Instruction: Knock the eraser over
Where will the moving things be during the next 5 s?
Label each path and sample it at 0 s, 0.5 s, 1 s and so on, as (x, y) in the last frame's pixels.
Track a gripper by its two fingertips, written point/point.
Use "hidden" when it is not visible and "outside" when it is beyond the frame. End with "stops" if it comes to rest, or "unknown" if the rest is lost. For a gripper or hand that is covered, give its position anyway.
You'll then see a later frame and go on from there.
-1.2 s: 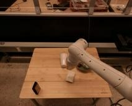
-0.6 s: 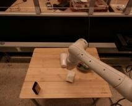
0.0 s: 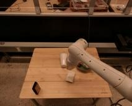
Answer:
robot's right gripper: (70, 69)/(68, 68) (70, 69)/(68, 68) (70, 69)/(68, 68) (70, 69)/(68, 68) (70, 69)/(68, 68) (67, 70)/(66, 70) (61, 88)/(59, 88) (54, 98)/(52, 99) (48, 101)/(46, 101) (47, 98)/(45, 98) (40, 92)/(38, 92)

